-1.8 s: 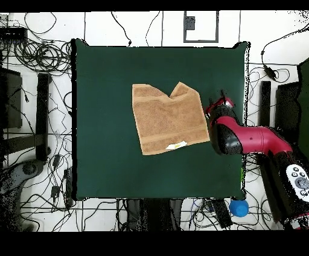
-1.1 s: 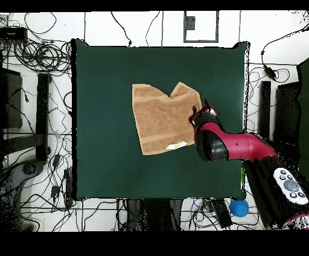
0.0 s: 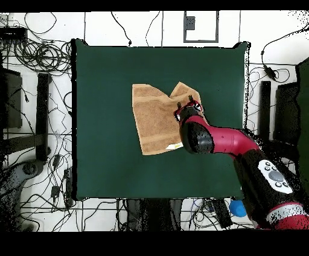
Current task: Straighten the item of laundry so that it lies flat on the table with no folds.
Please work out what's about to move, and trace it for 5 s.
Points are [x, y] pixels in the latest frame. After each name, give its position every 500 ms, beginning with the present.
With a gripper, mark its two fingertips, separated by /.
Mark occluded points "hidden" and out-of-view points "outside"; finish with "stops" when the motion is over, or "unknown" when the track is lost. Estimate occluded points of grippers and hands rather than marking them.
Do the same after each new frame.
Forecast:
gripper: [182, 103]/[191, 98] [166, 106]/[174, 102] [151, 110]/[160, 107] [161, 115]/[169, 113] [161, 116]/[170, 114] [162, 122]/[171, 120] [160, 135]/[169, 133] [167, 147]/[177, 145] [173, 142]/[183, 140] [176, 137]/[186, 135] [177, 135]/[187, 133]

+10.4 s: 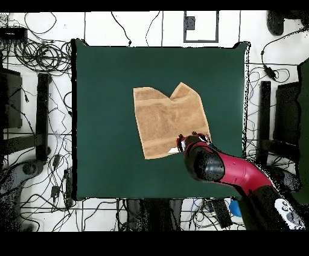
gripper: [184, 135]/[193, 133] [184, 133]/[194, 131] [185, 133]/[195, 131] [185, 133]/[195, 131] [185, 133]/[195, 131] [185, 133]/[195, 131] [185, 133]/[195, 131] [185, 133]/[195, 131] [185, 132]/[195, 130] [185, 130]/[195, 129] [186, 129]/[196, 128]

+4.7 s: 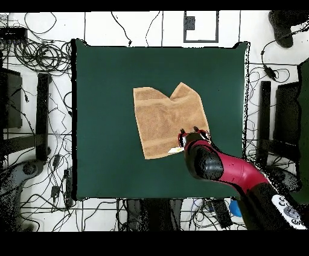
gripper: [185, 130]/[195, 128] [187, 128]/[197, 126] [186, 122]/[195, 121] [184, 117]/[193, 115] [188, 105]/[198, 105] [208, 104]/[218, 105] [219, 105]/[228, 107] [203, 106]/[212, 109] [195, 102]/[203, 105] [193, 100]/[202, 103] [194, 98]/[203, 101]

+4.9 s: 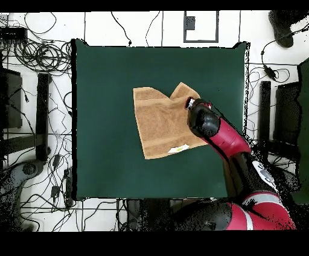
gripper: [194, 98]/[203, 101] [193, 93]/[201, 96] [193, 78]/[202, 80] [198, 69]/[207, 72] [200, 75]/[209, 78] [198, 76]/[207, 79] [191, 80]/[199, 83] [177, 88]/[184, 92] [176, 85]/[183, 88] [176, 84]/[183, 87] [176, 83]/[184, 86]

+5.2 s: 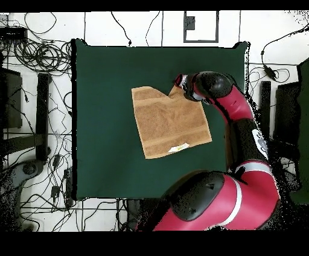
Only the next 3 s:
tan towel: [171, 120] [170, 119] [170, 114] [173, 109] [176, 104] stops
gripper: [177, 81]/[184, 84] [180, 78]/[187, 81] [183, 73]/[191, 76] [188, 70]/[196, 72] [195, 66]/[203, 68] [197, 76]/[206, 77] [205, 87]/[215, 87]

